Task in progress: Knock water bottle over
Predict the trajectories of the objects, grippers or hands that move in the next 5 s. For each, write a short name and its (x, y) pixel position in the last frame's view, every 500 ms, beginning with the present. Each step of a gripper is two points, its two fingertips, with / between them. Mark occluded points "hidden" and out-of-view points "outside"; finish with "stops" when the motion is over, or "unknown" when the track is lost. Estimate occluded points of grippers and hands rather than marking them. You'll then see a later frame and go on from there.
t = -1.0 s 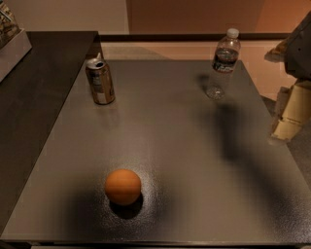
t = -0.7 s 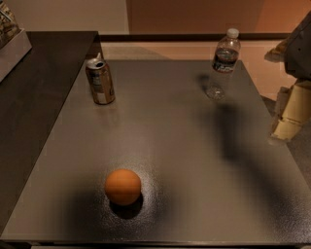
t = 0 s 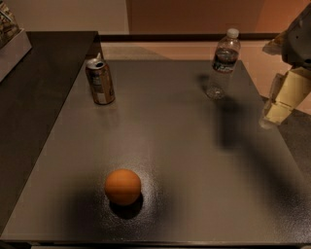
clear plastic water bottle: (223, 66) (223, 66) (223, 66) (223, 66) (223, 66) (223, 66) (223, 66) (224, 65) (227, 65) (227, 72) (228, 79)
robot gripper: (266, 124)/(265, 50) (258, 108)/(269, 43) (251, 91)/(273, 36) (240, 84)/(265, 38) (228, 79)/(253, 38) (219, 77)/(242, 40) (212, 74)/(233, 43) (215, 69)/(225, 53) (218, 66)/(225, 53) (218, 74)/(224, 61) (218, 83)/(222, 68)

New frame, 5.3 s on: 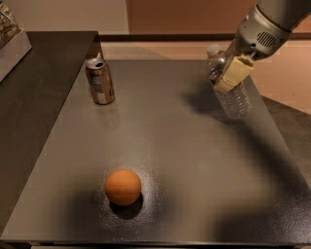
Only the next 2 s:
clear plastic water bottle: (228, 84) (222, 93) (210, 101) (200, 107) (195, 117)
robot gripper: (219, 89)/(221, 73) (214, 100)/(214, 83) (203, 109)/(204, 91) (196, 117)/(195, 94) (196, 130)/(192, 94)

